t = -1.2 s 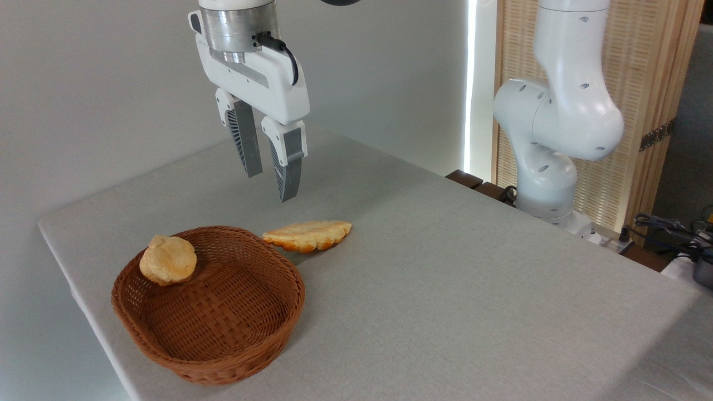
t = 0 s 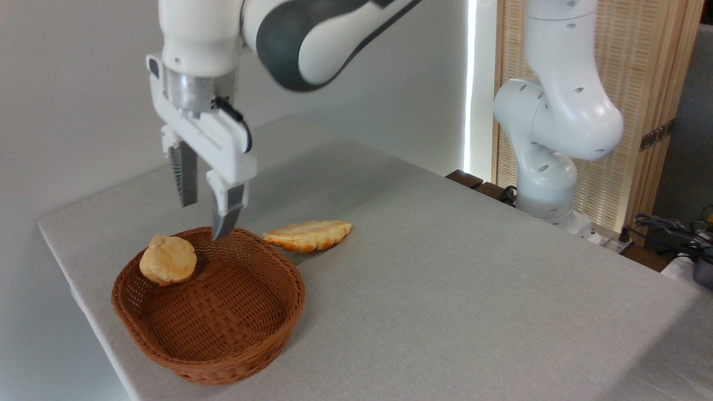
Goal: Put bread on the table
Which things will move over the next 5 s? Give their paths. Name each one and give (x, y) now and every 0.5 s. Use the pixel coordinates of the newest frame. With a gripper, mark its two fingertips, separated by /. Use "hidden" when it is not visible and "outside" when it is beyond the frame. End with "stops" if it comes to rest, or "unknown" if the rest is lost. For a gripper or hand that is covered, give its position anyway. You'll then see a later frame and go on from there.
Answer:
round bread roll: (168, 260) (168, 260) (168, 260) (168, 261) (169, 263) (169, 264) (174, 256) (186, 237) (241, 232) (295, 226) (306, 225)
robot gripper: (189, 205)/(222, 237) (176, 224)/(209, 255) (163, 243)/(196, 273) (155, 254)/(188, 284) (159, 257)/(185, 281) (163, 260)/(179, 275) (167, 251)/(183, 266) (179, 229)/(194, 242) (231, 224)/(249, 238) (283, 219)/(303, 234) (292, 218)/(315, 234)

